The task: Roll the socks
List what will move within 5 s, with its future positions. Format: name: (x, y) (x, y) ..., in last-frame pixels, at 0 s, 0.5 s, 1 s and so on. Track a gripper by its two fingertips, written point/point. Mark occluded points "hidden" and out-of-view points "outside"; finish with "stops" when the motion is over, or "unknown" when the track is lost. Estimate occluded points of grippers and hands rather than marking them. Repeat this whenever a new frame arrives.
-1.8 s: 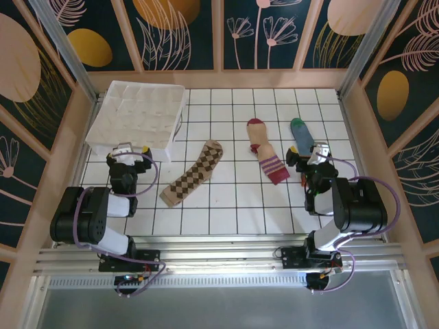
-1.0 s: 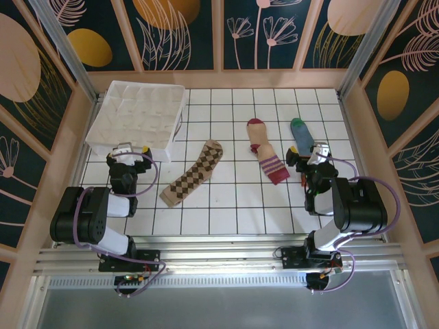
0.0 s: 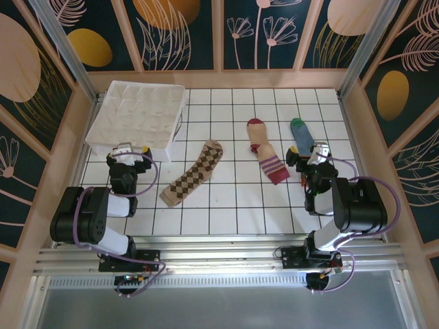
brown argyle sock: (195, 175) (195, 175) (195, 175) (194, 175) (200, 171) (214, 163) (217, 162) stops
robot's left gripper: (119, 150)/(143, 147) (113, 140)/(139, 137) (121, 155)/(140, 149) (152, 178)/(163, 173) (174, 183)/(181, 181) (203, 176)/(213, 173) (192, 168)/(205, 167) (178, 179)/(190, 175) (177, 175)/(189, 172) (170, 176)/(182, 176) (191, 179)/(199, 188)
robot's right gripper: (294, 147)/(317, 149) (296, 147)/(319, 149) (295, 124)/(314, 129) (216, 146)/(229, 144) (210, 146)/(215, 145) (218, 131)/(226, 130) (226, 139)/(236, 134) (205, 200)/(212, 191) (205, 198)/(207, 195) (212, 195)/(212, 195) (219, 194)/(219, 194)

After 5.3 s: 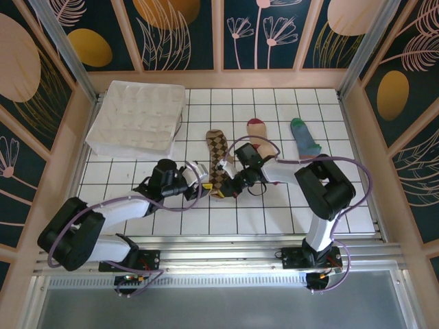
brown argyle sock: (219, 164) (220, 163) (220, 162) (220, 162) (222, 161) (221, 159) (219, 157) (219, 156) (216, 149) stops
robot's left gripper: (204, 173)/(211, 185) (212, 178)/(217, 192) (215, 185)/(218, 198) (221, 191)/(221, 191) (224, 192)/(224, 192) (224, 188)/(224, 188) (220, 184)/(220, 184) (220, 183)/(220, 184) (214, 169)/(216, 171) (215, 166)/(216, 172) (218, 168)/(219, 175)
robot's right gripper: (220, 194)/(220, 193) (223, 192)/(223, 192) (224, 193)/(224, 193) (224, 193)/(225, 193) (229, 181)/(234, 180) (230, 180)/(235, 179) (229, 183)/(234, 182) (227, 185)/(230, 184) (228, 175)/(228, 175) stops

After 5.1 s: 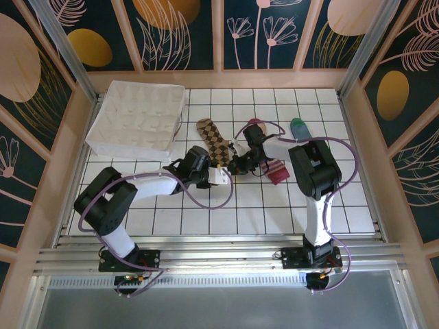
brown argyle sock: (216, 146) (219, 147) (222, 149) (224, 156) (224, 158) (223, 160) (222, 160) (221, 159) stops
robot's left gripper: (219, 169)/(219, 177) (221, 172)/(220, 179) (228, 178)/(228, 178) (233, 187)/(233, 187) (229, 189)/(229, 189) (229, 190)/(229, 190) (228, 190)/(228, 190) (225, 185)/(227, 187) (215, 170)/(218, 176) (226, 174)/(227, 180) (226, 181)/(226, 188)
robot's right gripper: (228, 176)/(228, 176) (228, 177)/(229, 177) (235, 180)/(241, 180) (240, 178)/(246, 178) (238, 177)/(243, 177) (236, 182)/(241, 181) (233, 186)/(237, 185) stops

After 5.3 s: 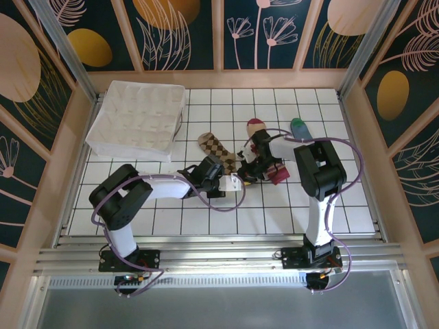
robot's left gripper: (228, 185)/(228, 185) (227, 190)/(227, 190) (225, 190)/(225, 190) (223, 190)/(223, 190) (216, 180)/(220, 186) (196, 146)/(212, 162) (187, 149)/(203, 161) (221, 175)/(225, 190) (226, 181)/(227, 188) (227, 184)/(227, 184) (227, 189)/(227, 189)
robot's right gripper: (236, 185)/(237, 185) (240, 172)/(247, 173) (232, 182)/(238, 181) (230, 186)/(236, 185) (227, 185)/(227, 185) (227, 183)/(227, 183) (230, 178)/(230, 178) (233, 179)/(233, 179) (235, 181)/(236, 181) (241, 172)/(248, 172) (233, 172)/(238, 172)

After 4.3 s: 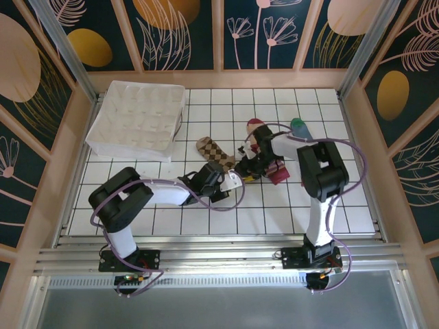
robot's left gripper: (228, 185)/(228, 185) (227, 188)/(227, 188) (227, 190)/(227, 190) (225, 189)/(225, 190) (214, 169)/(218, 175) (224, 175)/(226, 183) (225, 180)/(226, 182) (227, 182)/(227, 183) (230, 181)/(230, 181) (229, 183)/(229, 183) (219, 175)/(222, 179)
robot's right gripper: (234, 179)/(241, 180) (235, 170)/(241, 170) (233, 180)/(238, 179) (232, 183)/(232, 183) (228, 179)/(228, 179) (228, 179)/(228, 179) (231, 180)/(232, 180) (242, 171)/(249, 173) (232, 173)/(238, 173) (232, 177)/(237, 177) (233, 177)/(233, 177)

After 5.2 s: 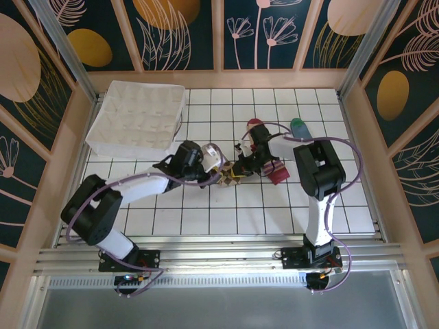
robot's left gripper: (217, 169)/(221, 175) (226, 174)/(228, 182) (229, 178)/(230, 183) (233, 180)/(233, 180) (230, 182)/(230, 182) (229, 181)/(229, 181) (227, 165)/(231, 172) (226, 177)/(229, 187) (232, 180)/(232, 181) stops
robot's right gripper: (233, 176)/(233, 177) (234, 177)/(234, 177) (234, 177)/(234, 177) (244, 173)/(250, 175) (236, 171)/(243, 172) (235, 179)/(236, 179) (234, 177)/(234, 177) (235, 177)/(235, 177) (238, 175)/(245, 176) (237, 166)/(243, 167) (233, 172)/(239, 173)

